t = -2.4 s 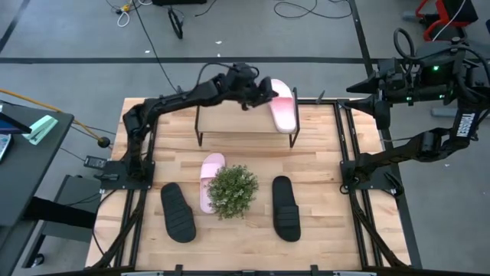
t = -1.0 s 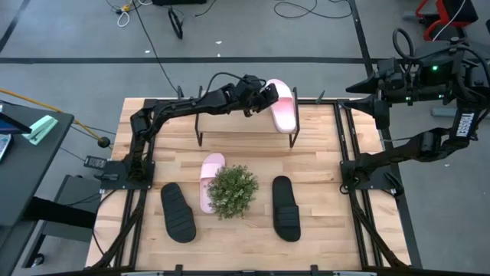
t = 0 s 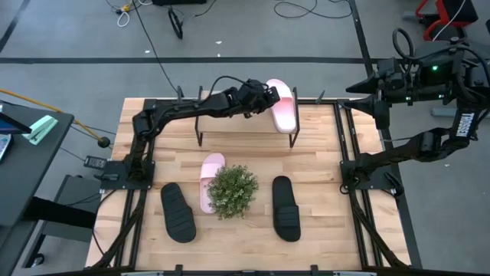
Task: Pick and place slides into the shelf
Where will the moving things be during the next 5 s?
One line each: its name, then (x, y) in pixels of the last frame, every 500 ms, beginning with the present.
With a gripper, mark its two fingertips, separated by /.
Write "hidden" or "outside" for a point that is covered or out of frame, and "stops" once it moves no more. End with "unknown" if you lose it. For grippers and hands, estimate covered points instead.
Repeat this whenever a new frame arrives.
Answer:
robot's left gripper: (272, 103)/(276, 101) (271, 101)/(275, 99) (274, 98)/(276, 97) (272, 95)/(275, 95) (237, 108)/(241, 110) (213, 131)/(216, 133) (193, 144)/(195, 145) (195, 166)/(196, 167) (196, 170)/(197, 172) (197, 167)/(199, 174) (200, 166)/(202, 177)

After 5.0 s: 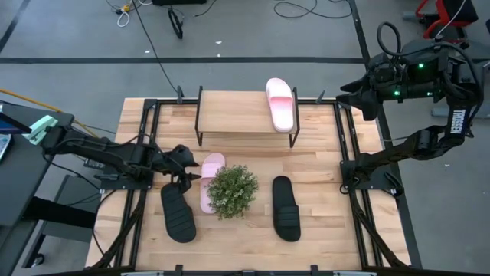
pink slide: (212, 182) (212, 182) (212, 182) (211, 182) (209, 182) (201, 180) (191, 178) (208, 161) (247, 124) (256, 109) (255, 99)
robot's left gripper: (200, 166)/(202, 177) (207, 172)/(209, 183) (208, 170)/(210, 182) (207, 169)/(209, 177) (207, 172)/(207, 173) (202, 171)/(202, 172) (189, 165)/(189, 166) (215, 129)/(216, 130) (245, 99)/(245, 99) (254, 94)/(255, 94) (252, 85)/(252, 85)
robot's right gripper: (335, 99)/(339, 90) (335, 99)/(339, 90) (335, 99)/(339, 90) (335, 99)/(339, 90) (335, 99)/(339, 90) (335, 99)/(339, 90) (335, 99)/(339, 90) (335, 100)/(339, 90) (335, 100)/(339, 89) (335, 105)/(337, 92) (328, 106)/(330, 93)

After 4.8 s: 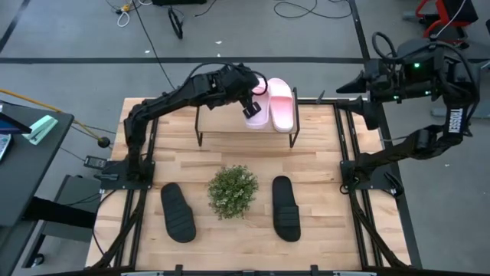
pink slide: (257, 103) (251, 94) (255, 94) (258, 96) (260, 99) (261, 101) stops
robot's right gripper: (333, 106)/(335, 93) (319, 105)/(321, 93) (312, 103)/(316, 93) (315, 103)/(319, 92) stops

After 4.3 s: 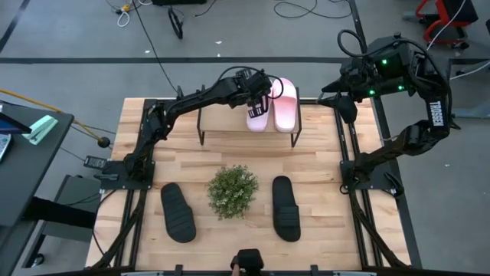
robot's left gripper: (254, 87)/(256, 94) (254, 87)/(257, 93) (256, 86)/(260, 93) (258, 87)/(263, 93) (261, 91)/(265, 97) (262, 90)/(267, 98) (261, 94)/(266, 102) (268, 116)/(274, 123) (242, 137)/(248, 143) (223, 148)/(226, 152) (190, 175)/(191, 176)
robot's right gripper: (318, 103)/(321, 92) (318, 103)/(321, 92) (318, 103)/(321, 92) (318, 103)/(321, 92) (318, 104)/(321, 93) (321, 104)/(324, 92) (338, 119)/(338, 107) (329, 157)/(328, 146) (320, 177)/(317, 167) (295, 170)/(293, 161) (272, 181)/(271, 173)

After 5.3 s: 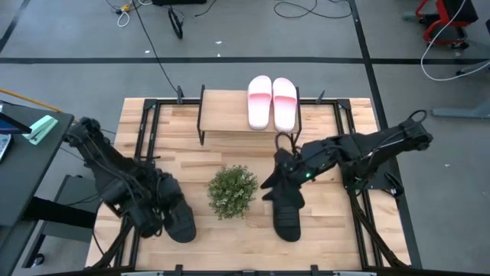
robot's left gripper: (183, 198)/(184, 201) (183, 230)/(185, 238) (179, 242)/(184, 258) (179, 265)/outside (181, 271)/outside (176, 255)/(177, 258) (179, 254)/(179, 255) (179, 255)/(180, 257) (186, 242)/(191, 260) (181, 229)/(187, 247) (184, 229)/(190, 246)
robot's right gripper: (262, 199)/(261, 188) (267, 231)/(264, 217) (275, 242)/(273, 225) (276, 241)/(275, 224) (274, 242)/(273, 225) (269, 248)/(269, 231) (269, 248)/(269, 230) (269, 248)/(269, 230) (269, 248)/(269, 230) (269, 247)/(269, 230) (266, 243)/(266, 226)

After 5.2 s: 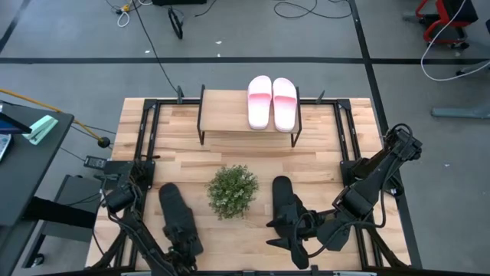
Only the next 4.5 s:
robot's left gripper: (183, 228)/(189, 245) (180, 232)/(184, 242) (188, 242)/(194, 253) (193, 238)/(197, 252) (185, 236)/(193, 254) (173, 243)/(179, 264) (173, 248)/(189, 262) (179, 242)/(191, 259) (186, 227)/(196, 244) (192, 223)/(200, 242)

